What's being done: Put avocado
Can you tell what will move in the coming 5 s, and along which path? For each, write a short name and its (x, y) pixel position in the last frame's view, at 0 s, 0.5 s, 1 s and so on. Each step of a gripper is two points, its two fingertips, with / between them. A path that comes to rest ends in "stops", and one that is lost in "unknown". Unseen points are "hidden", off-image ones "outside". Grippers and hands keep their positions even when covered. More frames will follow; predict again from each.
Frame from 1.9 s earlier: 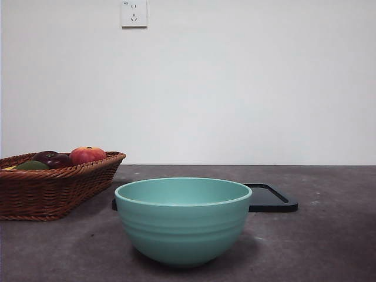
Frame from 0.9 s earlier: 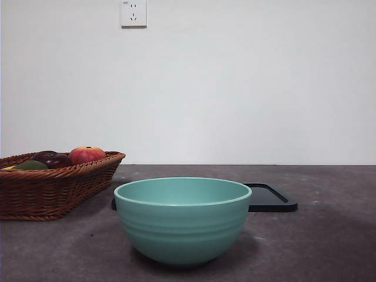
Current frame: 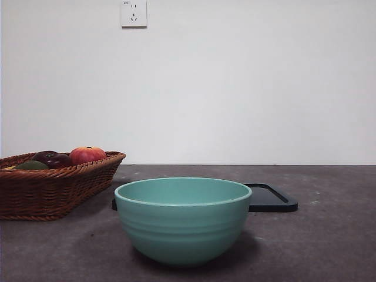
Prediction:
green avocado: (30, 176) (30, 176) (30, 176) (30, 176) (30, 176) (30, 176) (26, 170) (34, 132) (110, 68) (164, 147) (175, 197)
dark purple fruit: (51, 165) (51, 165) (51, 165) (51, 165) (51, 165) (51, 165) (48, 167) (41, 168) stops
left gripper: outside outside outside outside (1, 133)/(39, 119) (4, 181)/(60, 169) (8, 187)/(49, 180) (23, 149)/(62, 139) (100, 96)/(142, 73) (149, 167)/(197, 157) (158, 216)/(211, 213)

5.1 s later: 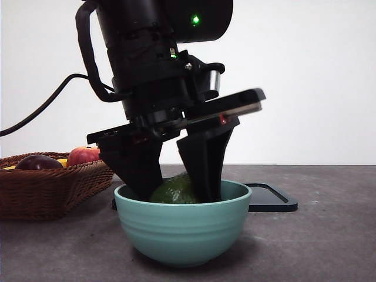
green avocado: (176, 202) (177, 211) (176, 217) (177, 218) (177, 218) (177, 218) (176, 218) (173, 216) (183, 194) (195, 148) (189, 175)
teal bowl: (183, 221) (176, 219) (179, 221) (182, 222) (182, 222) (182, 222) (182, 222) (183, 221) (191, 197) (199, 150) (194, 177)
left gripper: (158, 221)/(211, 219) (147, 225)/(222, 215) (167, 150)/(253, 131) outside outside outside outside outside outside outside outside
right gripper: outside outside outside outside outside outside (224, 135)/(293, 159) (212, 211)/(267, 218) (234, 197)/(240, 197) (231, 153)/(235, 154) (232, 155)/(245, 157)

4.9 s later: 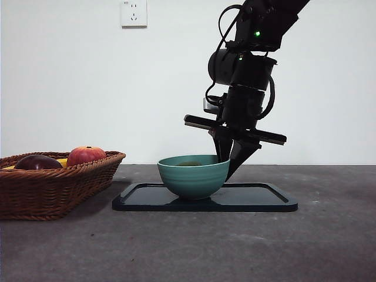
right gripper: (222, 180)/(226, 182) (255, 93)/(293, 96) (281, 23)/(347, 28) outside outside outside outside outside outside outside outside

